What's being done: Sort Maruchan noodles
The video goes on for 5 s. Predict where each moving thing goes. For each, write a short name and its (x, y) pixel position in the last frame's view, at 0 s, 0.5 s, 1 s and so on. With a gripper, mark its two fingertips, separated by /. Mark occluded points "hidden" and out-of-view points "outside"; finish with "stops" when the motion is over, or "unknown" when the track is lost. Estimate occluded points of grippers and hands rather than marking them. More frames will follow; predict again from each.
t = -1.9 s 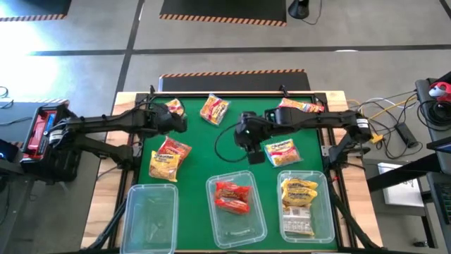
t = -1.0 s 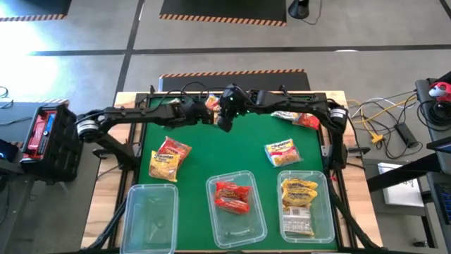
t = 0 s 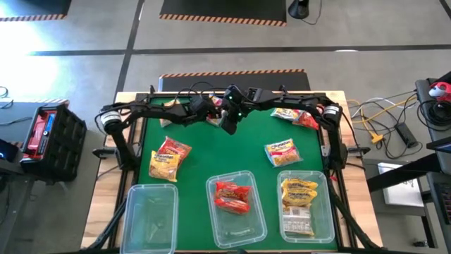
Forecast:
pink and yellow noodle packet: (215, 110) (215, 110) (215, 110) (214, 112) (211, 119) (216, 124) (223, 130) (225, 132) (226, 132) (229, 132) (231, 132)
robot's left gripper: (205, 110)/(214, 110) (201, 107)/(209, 107) (200, 112)/(209, 113) (208, 123)/(216, 125) (215, 128)/(223, 130) (205, 117)/(214, 117) (217, 128)/(225, 126) (227, 125)/(236, 125) (206, 125)/(215, 125) (211, 133)/(220, 133) (218, 134)/(227, 135)
robot's right gripper: (223, 124)/(225, 122) (227, 128)/(228, 125) (232, 125)/(232, 122) (241, 115)/(241, 112) (243, 114)/(243, 111) (240, 120)/(240, 117) (243, 125)/(243, 122) (248, 126)/(249, 125) (244, 133)/(246, 131) (238, 132)/(241, 131) (237, 133)/(241, 132)

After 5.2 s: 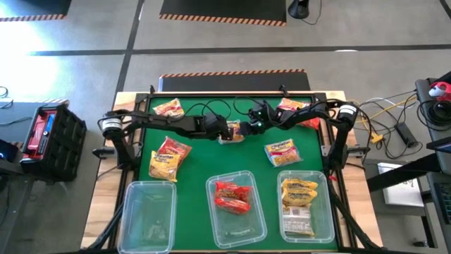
pink and yellow noodle packet: (231, 132) (231, 132) (232, 131) (233, 131) (234, 131) (235, 130) (236, 124) (237, 118) (236, 114) (236, 109) (236, 109)
robot's left gripper: (218, 132)/(227, 133) (212, 133)/(221, 133) (216, 135)/(223, 134) (224, 135)/(231, 133) (229, 136)/(234, 135) (230, 134)/(234, 134) (234, 129)/(237, 131) (231, 119)/(233, 122) (231, 115)/(233, 120) (232, 111)/(234, 115) (233, 111)/(235, 115)
robot's right gripper: (238, 133)/(241, 133) (240, 134)/(244, 134) (242, 135)/(245, 134) (242, 135)/(246, 134) (242, 136)/(245, 134) (248, 126)/(251, 124) (253, 125)/(254, 122) (256, 123)/(257, 117) (252, 116)/(252, 108) (249, 115)/(249, 108) (248, 114)/(246, 107)

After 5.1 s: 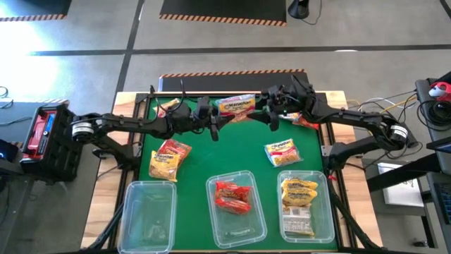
pink and yellow noodle packet: (236, 109) (242, 111) (242, 112) (243, 112) (246, 115) (252, 123) (252, 118) (252, 116) (252, 117) (246, 121) (226, 139)
robot's left gripper: (233, 111)/(235, 115) (239, 112)/(240, 117) (239, 113)/(241, 118) (238, 112)/(240, 118) (231, 111)/(234, 120) (235, 112)/(236, 123) (246, 109)/(246, 121) (246, 107)/(247, 118) (246, 110)/(247, 117) (243, 113)/(244, 118) (220, 128)/(221, 132)
robot's right gripper: (247, 115)/(246, 108) (245, 117)/(244, 110) (245, 116)/(244, 113) (245, 116)/(244, 113) (249, 117)/(249, 114) (253, 125)/(252, 120) (253, 119)/(253, 115) (253, 119)/(252, 115) (254, 121)/(253, 116) (270, 123)/(269, 114) (276, 126)/(276, 116)

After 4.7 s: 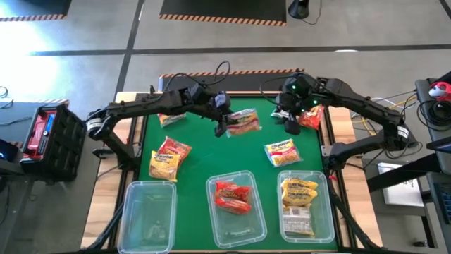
pink and yellow noodle packet: (242, 122) (215, 150) (179, 169) (155, 182) (153, 186) (156, 189) (157, 190) (158, 190) (158, 189) (159, 190) (161, 192)
clear plastic container: (148, 217) (148, 217) (148, 217) (148, 217) (148, 217) (148, 217) (150, 215) (153, 213) stops
robot's left gripper: (236, 116)/(237, 121) (210, 144)/(210, 149) (166, 166)/(167, 171) (148, 176)/(148, 182) (148, 181)/(149, 187) (151, 184)/(152, 190) (156, 186)/(157, 192) (162, 189)/(164, 195) (159, 187)/(163, 194) (152, 179)/(157, 187) (168, 159)/(175, 164)

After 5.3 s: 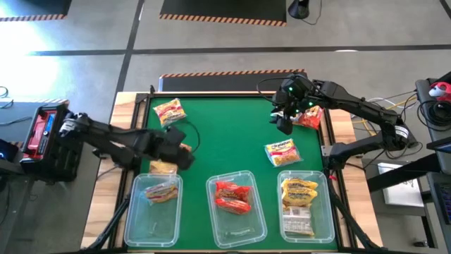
yellow noodle packet: (164, 166) (164, 166) (164, 166) (167, 165) (181, 157) (193, 148) (198, 147) (208, 147) (217, 147) (218, 147) (222, 146)
red noodle packet: (174, 152) (174, 152) (175, 152) (178, 150) (189, 141) (199, 132) (200, 131) (201, 130) (202, 129) stops
robot's left gripper: (180, 145)/(187, 150) (183, 148)/(191, 150) (163, 156)/(174, 157) (158, 164)/(169, 165) (174, 154)/(184, 155) (186, 144)/(196, 145) (180, 148)/(190, 148) (192, 150)/(200, 151) (203, 155)/(211, 156) (204, 156)/(212, 157) (198, 149)/(206, 149)
robot's right gripper: (270, 122)/(271, 113) (270, 122)/(271, 113) (270, 122)/(271, 113) (270, 122)/(271, 113) (270, 122)/(271, 113) (270, 122)/(271, 113) (270, 122)/(271, 113) (270, 122)/(271, 113) (270, 122)/(271, 113) (267, 119)/(268, 110) (257, 108)/(260, 101)

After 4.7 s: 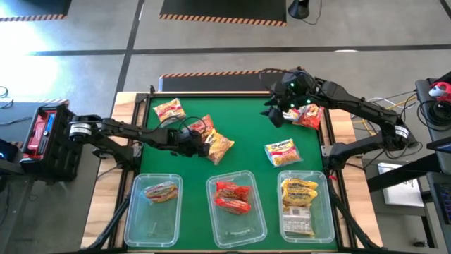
yellow noodle packet: (218, 147) (224, 146) (235, 150) (237, 149) (236, 149) (234, 149) (235, 149) stops
red noodle packet: (202, 129) (207, 130) (211, 133) (211, 128) (204, 117) stops
robot's left gripper: (198, 152)/(206, 153) (206, 152)/(213, 152) (220, 154)/(226, 153) (219, 144)/(226, 142) (221, 144)/(228, 143) (214, 148)/(221, 147) (218, 146)/(224, 145) (224, 141)/(230, 141) (227, 140)/(233, 141) (236, 145)/(241, 148) (234, 148)/(237, 149)
robot's right gripper: (261, 113)/(264, 105) (256, 106)/(260, 101) (255, 126)/(259, 121) (250, 141)/(253, 137) (246, 149)/(249, 145) (242, 156)/(245, 152) (244, 158)/(246, 153) (244, 159)/(247, 154) (244, 159)/(246, 154) (244, 159)/(246, 154) (247, 154)/(249, 148)

